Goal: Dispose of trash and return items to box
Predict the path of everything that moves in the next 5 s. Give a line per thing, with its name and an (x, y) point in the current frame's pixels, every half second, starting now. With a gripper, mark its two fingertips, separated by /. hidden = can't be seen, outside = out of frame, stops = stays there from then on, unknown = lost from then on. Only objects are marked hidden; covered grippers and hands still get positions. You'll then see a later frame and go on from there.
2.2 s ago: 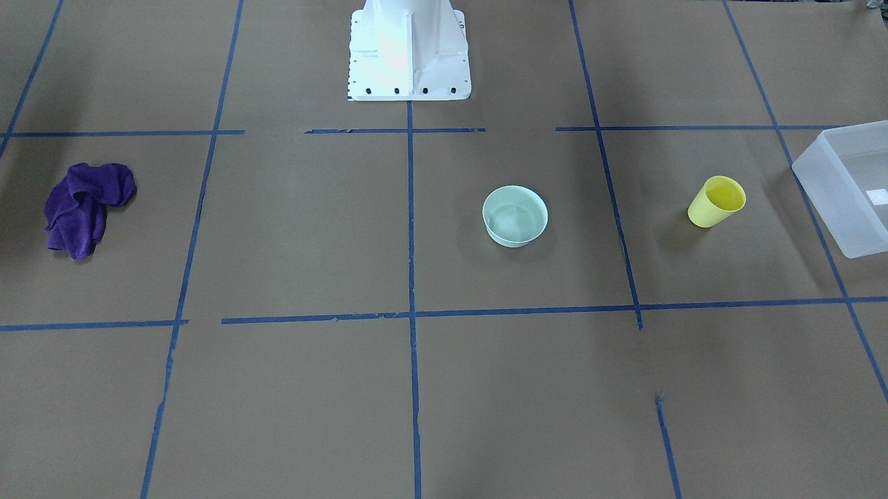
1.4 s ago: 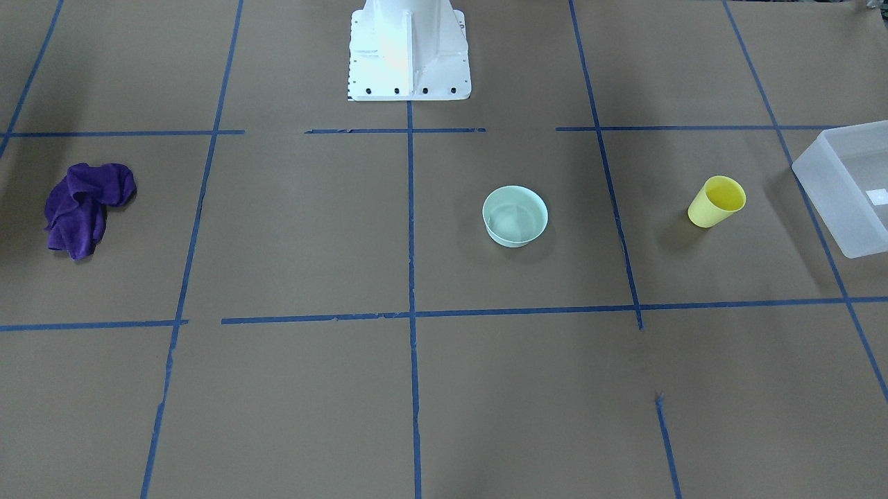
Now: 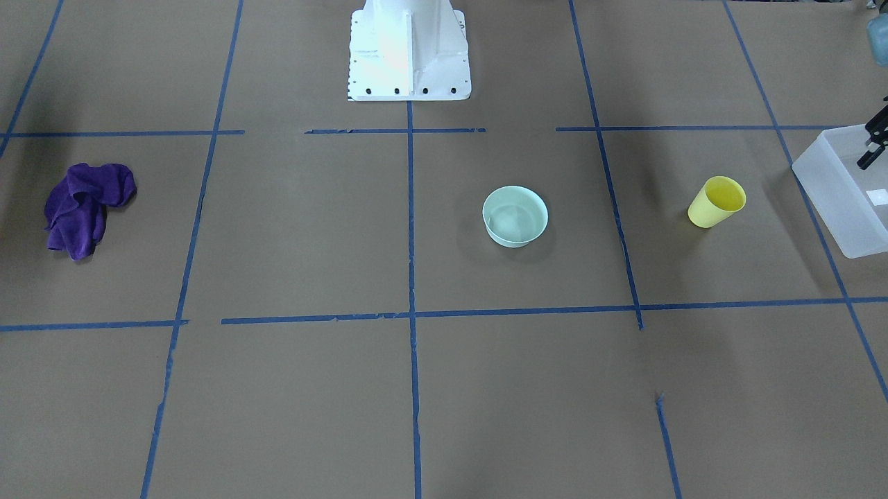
yellow cup: (716, 201) (716, 201) (716, 200) (714, 193) (712, 186) (710, 182) hidden hidden hidden hidden (869, 201)
robot's left gripper: outside/(859, 169) (820, 191)/(782, 179) (770, 191)/(748, 187) (751, 194)/(732, 191) (736, 194)/(735, 193) (755, 175)/(754, 175) (839, 167)/(838, 167) outside outside outside outside

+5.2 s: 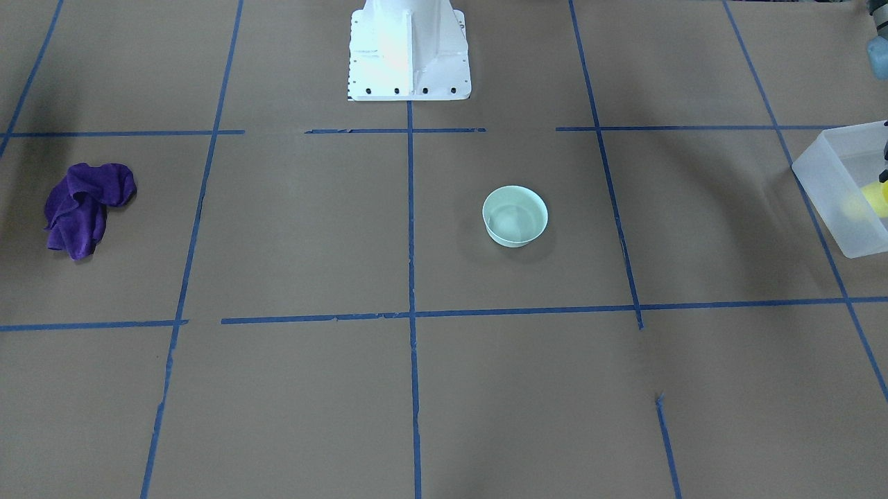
robot's left gripper: outside/(883, 182) outside/(874, 180) outside/(877, 180) outside/(878, 179) outside/(879, 179) outside/(879, 179) outside/(879, 179) outside/(879, 179) outside/(879, 179) outside/(879, 178) outside/(862, 174)
robot's right gripper: outside outside outside (79, 191)/(26, 207) (112, 201)/(64, 212) (98, 209)/(81, 213) (74, 197)/(70, 198) outside outside outside outside

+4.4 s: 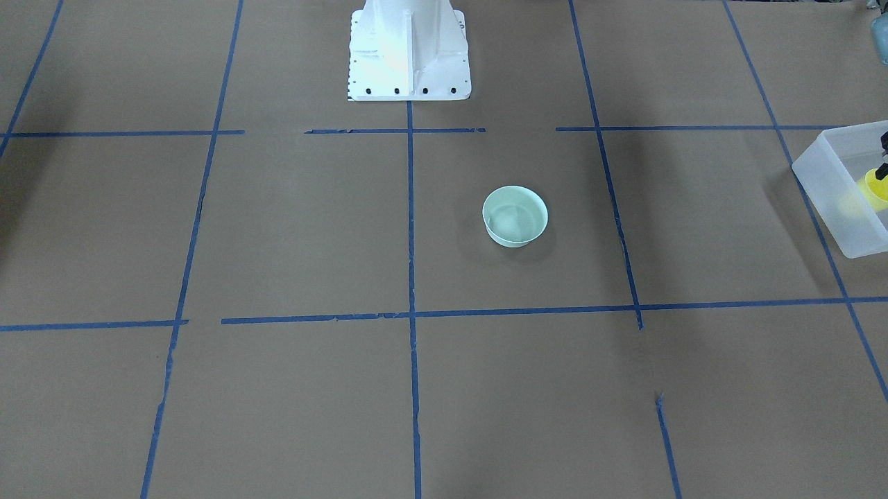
pale green bowl: (515, 216) (515, 216) (515, 216) (515, 216) (515, 216) (515, 216) (528, 216) (544, 215) (608, 215) (720, 216) hidden
robot's left gripper: outside/(879, 179) outside/(873, 176) (869, 192)/(807, 162) (720, 202)/(670, 173) (601, 202)/(555, 187) (555, 210)/(520, 203) (555, 218)/(526, 213) (544, 217)/(543, 217) (632, 231)/(630, 231) (817, 223)/(815, 222) outside

